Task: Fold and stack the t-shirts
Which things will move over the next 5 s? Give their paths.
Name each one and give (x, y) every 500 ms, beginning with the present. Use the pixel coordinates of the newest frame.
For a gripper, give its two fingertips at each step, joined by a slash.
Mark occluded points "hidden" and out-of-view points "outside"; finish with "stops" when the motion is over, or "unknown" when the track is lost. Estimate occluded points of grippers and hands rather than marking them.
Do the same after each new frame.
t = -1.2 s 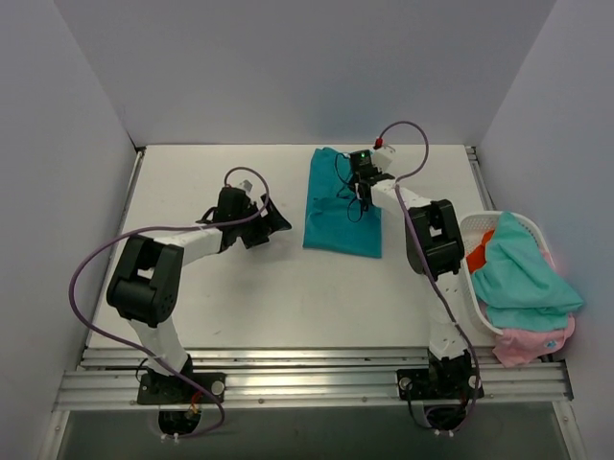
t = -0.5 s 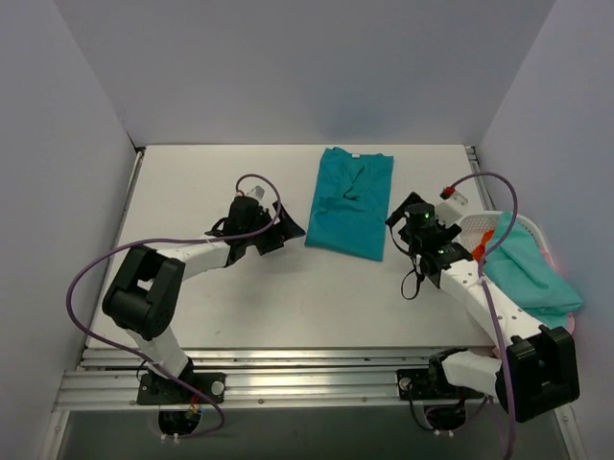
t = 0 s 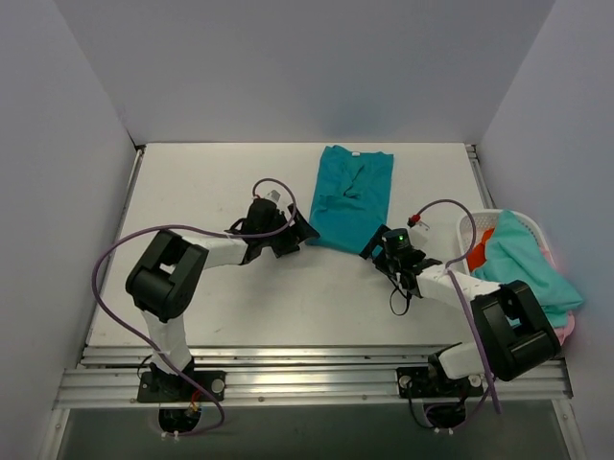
dark teal t-shirt: (351, 201) (351, 201) (351, 201) (353, 202) (342, 215) (333, 220) (325, 219) (327, 211) (324, 189) stops
robot's left gripper: (299, 246)/(319, 234) (301, 242)/(320, 229) (303, 240)/(319, 227) (310, 235)/(310, 235) (303, 244)/(303, 244) (296, 247)/(296, 247) (292, 213)/(292, 213) (291, 196)/(291, 196) (289, 148)/(305, 137) (256, 150)/(271, 134) (300, 198)/(316, 181)
robot's right gripper: (365, 252)/(388, 268) (363, 246)/(376, 256) (372, 257)/(373, 259) (373, 259)/(373, 259) (369, 264)/(369, 264) (375, 260)/(375, 260) (361, 212)/(361, 212) (367, 197)/(367, 197) (350, 144)/(369, 156) (378, 140)/(401, 159) (386, 187)/(409, 205)

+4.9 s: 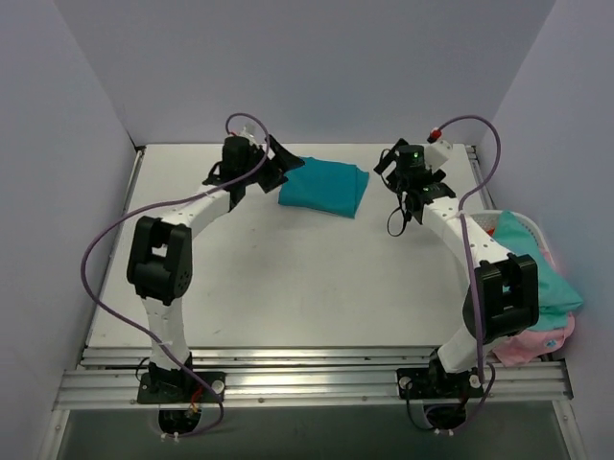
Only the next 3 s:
dark teal t-shirt: (323, 186) (326, 183) (328, 181) (267, 178) (189, 180) (170, 184) (170, 184)
robot's left gripper: (287, 176)/(302, 159) (301, 209)/(316, 188) (311, 191)/(311, 191) (243, 186)/(243, 186) (166, 193)/(166, 193) (133, 194)/(143, 167) (158, 211)/(183, 187)
robot's right gripper: (386, 163)/(409, 182) (402, 178)/(425, 199) (406, 186)/(429, 207) (404, 187)/(426, 207) (400, 189)/(422, 209) (399, 190)/(421, 210) (387, 200)/(410, 219)

